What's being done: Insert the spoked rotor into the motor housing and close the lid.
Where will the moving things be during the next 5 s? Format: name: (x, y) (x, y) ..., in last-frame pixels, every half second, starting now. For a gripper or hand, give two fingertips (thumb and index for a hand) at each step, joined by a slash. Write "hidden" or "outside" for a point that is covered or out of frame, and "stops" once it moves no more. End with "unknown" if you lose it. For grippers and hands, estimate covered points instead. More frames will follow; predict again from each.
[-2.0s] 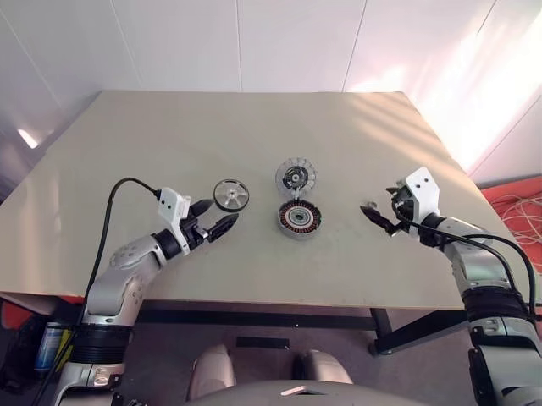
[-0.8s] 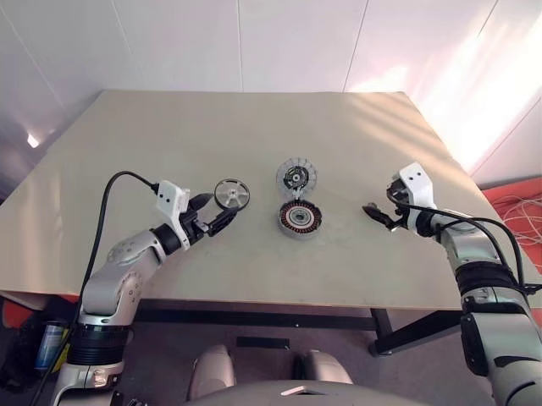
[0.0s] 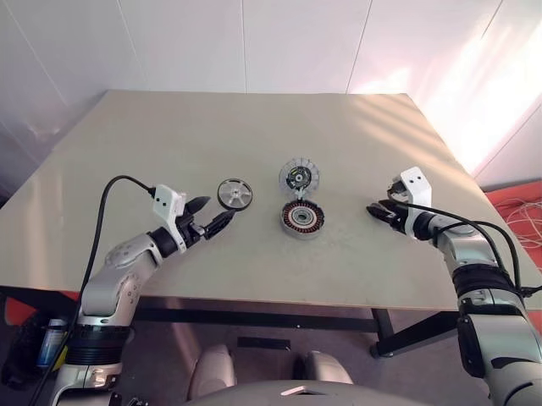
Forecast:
small metal ring: (375, 206) (376, 206) (332, 154) (320, 140) (319, 138) (319, 138) (319, 138) (319, 138) (319, 138) (324, 150) (348, 210)
right gripper: (367, 207)/(379, 201) (370, 208)/(381, 203) (378, 209)/(382, 206) (378, 208)/(381, 206) (377, 208)/(380, 205) (377, 207)/(379, 205) (377, 207)/(380, 205) (376, 207)/(381, 203) (369, 208)/(387, 199) (366, 211)/(391, 199) (366, 217)/(390, 203)
human hand: outside outside outside outside outside outside outside outside (325, 139)/(318, 134) (331, 145)/(324, 143) (375, 187)/(362, 184)

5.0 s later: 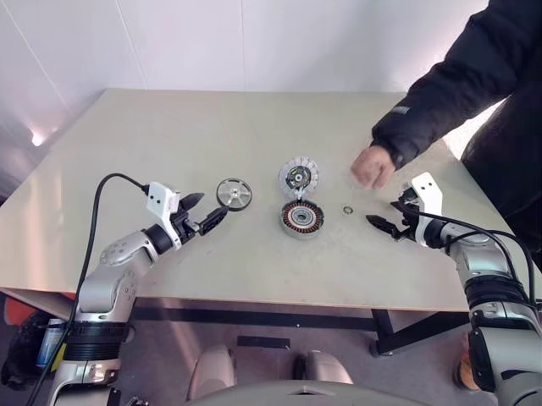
small metal ring: (348, 210) (348, 210) (346, 210) (345, 210) (345, 210) (345, 209) (336, 207) (311, 203) (301, 209) (300, 213) (299, 214)
right gripper: (366, 217)/(390, 203) (353, 214)/(376, 201) (340, 213)/(362, 200) (338, 213)/(359, 201) (338, 212)/(353, 202) (340, 211)/(350, 204) (332, 209)/(337, 204) (307, 205)/(313, 200) (297, 211)/(303, 204) (297, 215)/(303, 209) (295, 215)/(302, 208)
human hand: (375, 187)/(362, 184) outside outside outside (503, 163)/(497, 157) (508, 166)/(503, 160) (511, 167)/(507, 162) (507, 163)/(502, 158) (501, 164)/(495, 159) outside outside

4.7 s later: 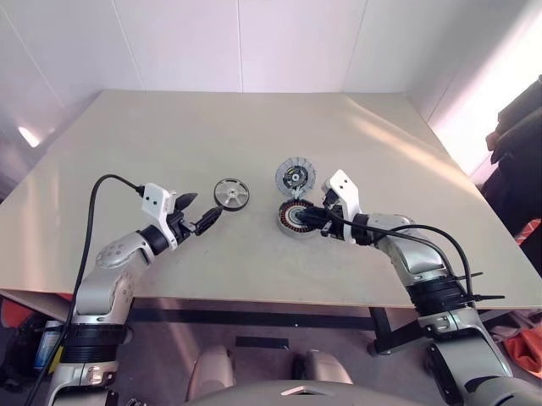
left gripper: (197, 194)/(222, 207) (197, 194)/(222, 207) (197, 194)/(222, 207) (196, 194)/(222, 207) (196, 194)/(221, 208) (196, 195)/(221, 208) (195, 194)/(221, 208) (195, 194)/(220, 207) (191, 193)/(217, 204) (182, 191)/(209, 198) (193, 192)/(213, 195)
right gripper: (296, 216)/(303, 210) (294, 214)/(300, 207) (292, 213)/(298, 204) (291, 209)/(296, 202) (292, 210)/(296, 205) (293, 210)/(296, 206) (291, 203)/(294, 200) (290, 195)/(292, 193) (297, 190)/(300, 188) (319, 187)/(322, 185) (328, 192)/(330, 189)

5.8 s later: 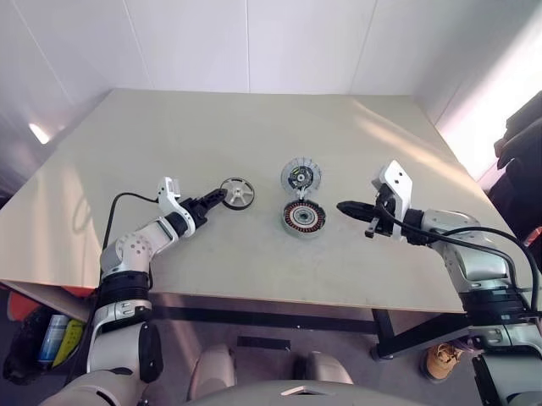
spoked rotor: (237, 194) (239, 193) (242, 193) (245, 193) (244, 191) (265, 196) (300, 202) (313, 210) (313, 214) (313, 211) (315, 216)
left gripper: (224, 189)/(227, 193) (230, 192)/(233, 195) (237, 195)/(239, 198) (242, 197)/(244, 200) (241, 196)/(243, 200) (261, 202)/(261, 206) (295, 206)/(293, 211) (308, 213)/(306, 218) (307, 217)/(304, 222) (307, 213)/(305, 218) (311, 202)/(307, 211)
right gripper: (336, 206)/(339, 204) (334, 205)/(337, 203) (332, 202)/(334, 199) (329, 199)/(332, 196) (329, 197)/(331, 195) (336, 200)/(338, 197) (344, 203)/(346, 200) (347, 207)/(350, 205) (347, 206)/(350, 203) stops

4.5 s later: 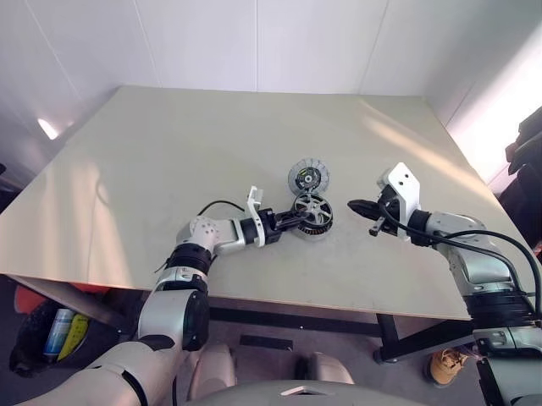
left gripper: (307, 213)/(305, 218) (311, 202)/(307, 211) (292, 197)/(286, 207) (275, 195)/(270, 203) (260, 198)/(256, 204) (246, 201)/(242, 206) stops
right gripper: (347, 205)/(350, 202) (346, 202)/(349, 200) (344, 199)/(347, 197) (330, 199)/(332, 196) (310, 199)/(313, 197) (290, 200)/(293, 197) (292, 213)/(295, 210) (289, 216)/(291, 212) (290, 192)/(293, 189) (290, 210)/(292, 206) (293, 186)/(296, 184)

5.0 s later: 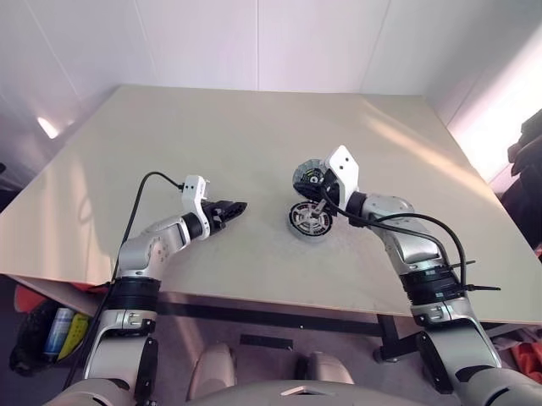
right gripper: (293, 186)/(296, 184) (295, 187)/(297, 184) (300, 201)/(302, 199) (293, 209)/(296, 206) (292, 209)/(295, 207) (300, 197)/(303, 195) (316, 196)/(320, 193) (296, 201)/(300, 198) (290, 203)/(294, 199) (300, 204)/(307, 193) (304, 209)/(313, 195)

